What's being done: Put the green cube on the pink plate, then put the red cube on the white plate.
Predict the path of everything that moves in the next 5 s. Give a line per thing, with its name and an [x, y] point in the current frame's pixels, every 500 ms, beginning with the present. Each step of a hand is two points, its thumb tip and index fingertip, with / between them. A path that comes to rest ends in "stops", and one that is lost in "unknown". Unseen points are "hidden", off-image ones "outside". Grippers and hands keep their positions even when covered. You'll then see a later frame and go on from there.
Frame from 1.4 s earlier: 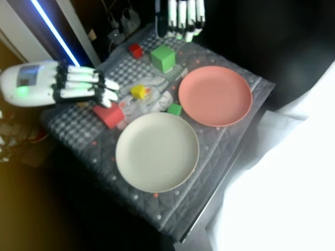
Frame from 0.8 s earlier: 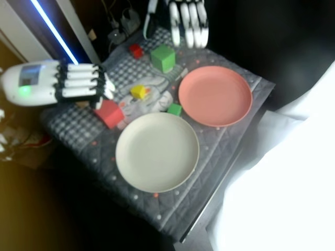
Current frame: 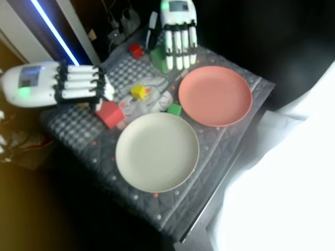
large green cube: [163, 58] [168, 53] [172, 48] [188, 48] [211, 60] [216, 75] [217, 86] [218, 92] stops
left robot hand: [94, 89]/[112, 91] [95, 90]/[114, 92] [95, 91]/[115, 92] [96, 93]/[116, 94] [96, 94]/[115, 96] [97, 95]/[117, 97] [97, 95]/[117, 97] [102, 95]/[124, 95] [108, 98]/[133, 98] [107, 104]/[133, 107] [103, 104]/[126, 107]
right robot hand: [148, 50]/[170, 68] [156, 44]/[177, 64] [164, 39]/[183, 59] [179, 38]/[202, 58] [199, 51]/[226, 70] [205, 68]/[229, 86] [193, 72]/[233, 86] [182, 68]/[231, 76] [181, 58]/[221, 64] [182, 59]/[219, 64] [184, 58]/[220, 64]

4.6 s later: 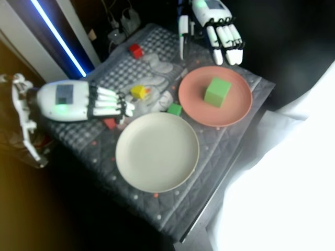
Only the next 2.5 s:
large red cube: [109, 113] [108, 113] [113, 110] [131, 118] [145, 138] [150, 147]
left robot hand: [106, 104]/[133, 108] [102, 104]/[125, 107] [105, 99]/[127, 102] [121, 107]/[146, 107] [135, 127]/[161, 125] [141, 135]/[165, 138]
right robot hand: [182, 59]/[219, 64] [185, 58]/[220, 64] [183, 54]/[217, 59] [174, 42]/[207, 41] [171, 39]/[205, 34] [172, 38]/[204, 32]

